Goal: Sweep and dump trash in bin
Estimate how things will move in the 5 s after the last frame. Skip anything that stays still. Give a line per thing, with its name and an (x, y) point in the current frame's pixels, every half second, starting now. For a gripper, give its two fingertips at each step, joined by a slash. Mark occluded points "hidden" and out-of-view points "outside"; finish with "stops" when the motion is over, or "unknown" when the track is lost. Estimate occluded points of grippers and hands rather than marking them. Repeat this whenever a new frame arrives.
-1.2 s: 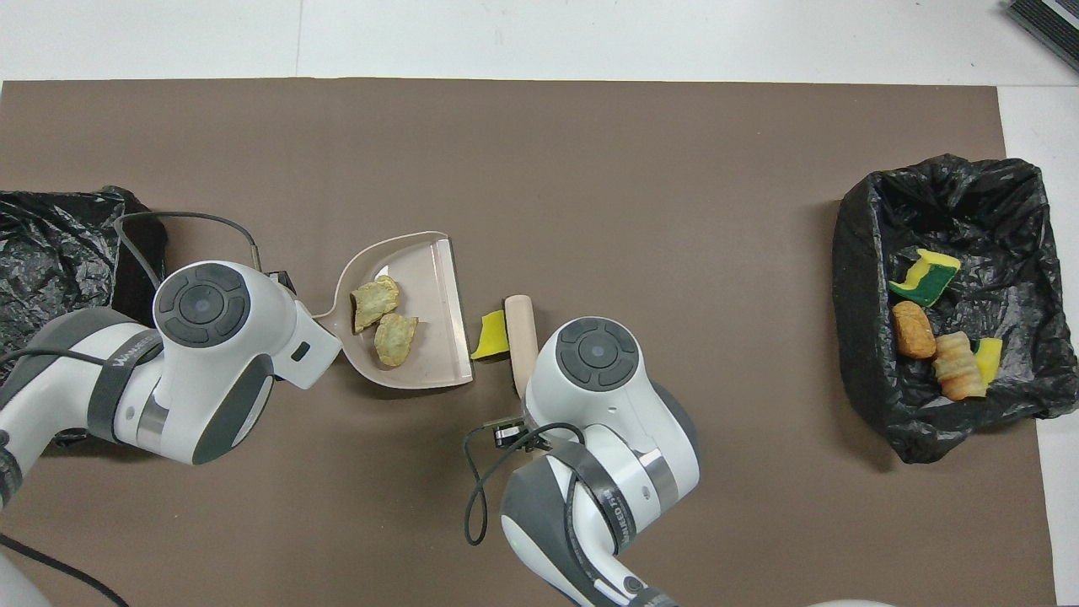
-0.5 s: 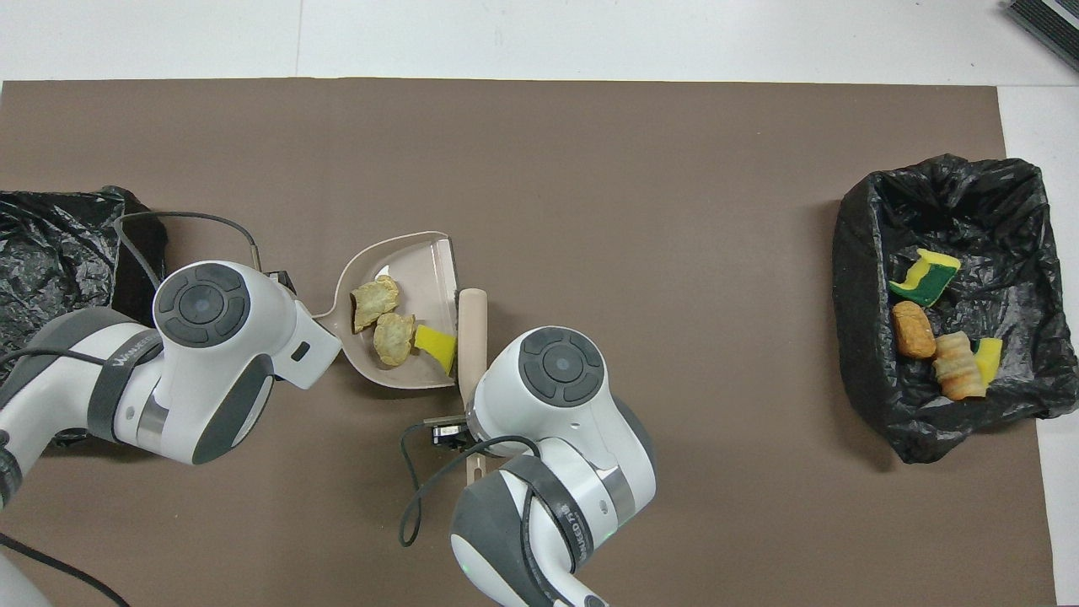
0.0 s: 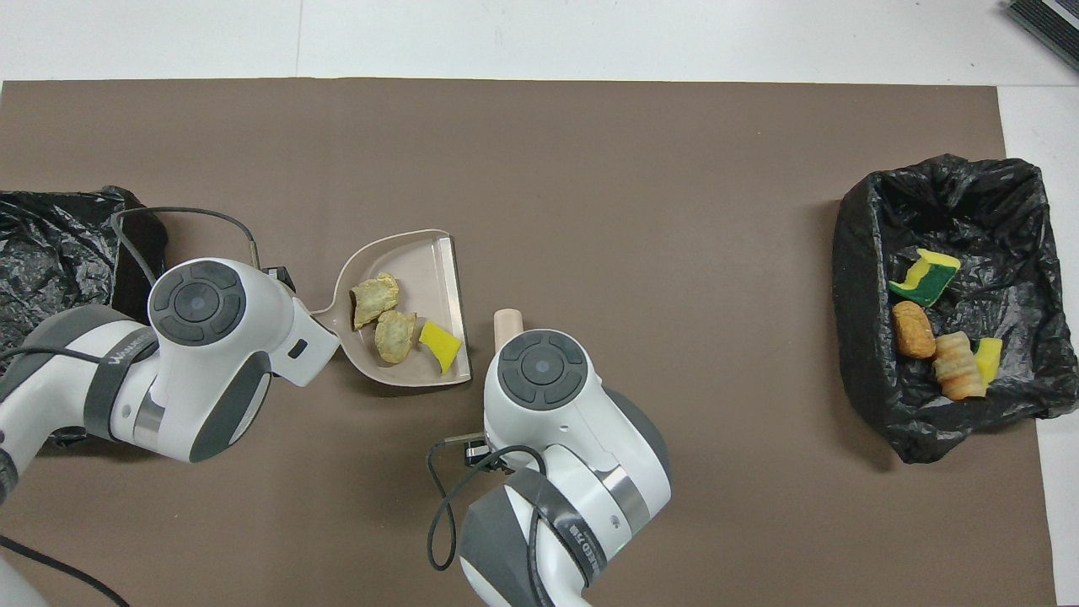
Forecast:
beige dustpan: (394, 309) (298, 262) (136, 229) (16, 257) (4, 317) hidden hidden (83, 232) (260, 201) (424, 189) (504, 191)
beige hand brush: (511, 415) (543, 464) (561, 486) stops
yellow sponge piece: (440, 346) (349, 302) (178, 268) (17, 273) (9, 288) (49, 304) (47, 309) (47, 309) hidden (47, 309) (47, 309)
pale angular food scrap: (374, 298) (278, 255) (169, 224) hidden hidden (88, 239) hidden hidden hidden (89, 244) (89, 244)
tan rounded food scrap: (394, 336) (306, 293) (199, 261) hidden hidden (27, 346) (24, 348) (20, 352) hidden (20, 352) (20, 352)
robot's left gripper: (292, 331)/(289, 310) (204, 289)/(200, 267) outside outside outside outside outside outside (198, 286)/(177, 271) (403, 281)/(381, 274) (491, 274)/(469, 271)
robot's right gripper: (529, 464)/(511, 465) (561, 522)/(543, 524) (578, 531)/(559, 532) (591, 517)/(526, 522) (629, 410)/(559, 406) (683, 333)/(609, 323) (747, 301)/(664, 291) (825, 279)/(736, 269) (966, 291)/(868, 280) outside/(991, 281) outside/(1001, 301)

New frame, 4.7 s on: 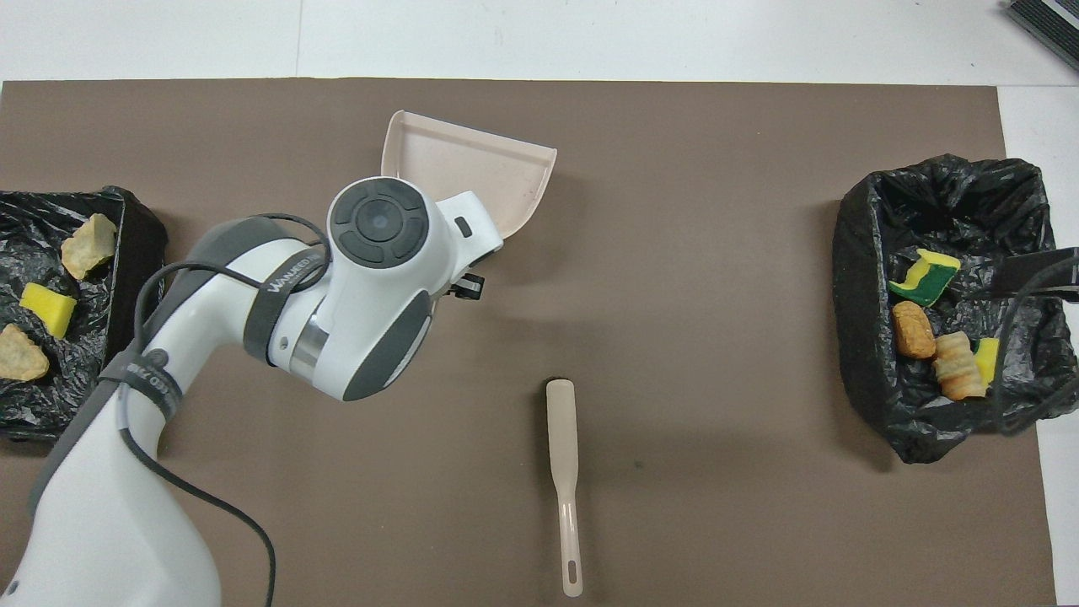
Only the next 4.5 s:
beige dustpan: (462, 189) (520, 194) (531, 214) (539, 229) stops
robot's left gripper: (443, 283)/(422, 277) (518, 277)/(497, 274) (547, 297)/(526, 296) (551, 295)/(517, 295) (489, 267)/(422, 261) (336, 240)/(255, 227) (178, 246)/(79, 231) (97, 265)/outside (88, 282)/outside (84, 293)/outside
robot's right gripper: outside/(999, 285) outside/(991, 303) outside/(986, 303) outside/(985, 303) outside/(982, 306) outside/(979, 308) stops

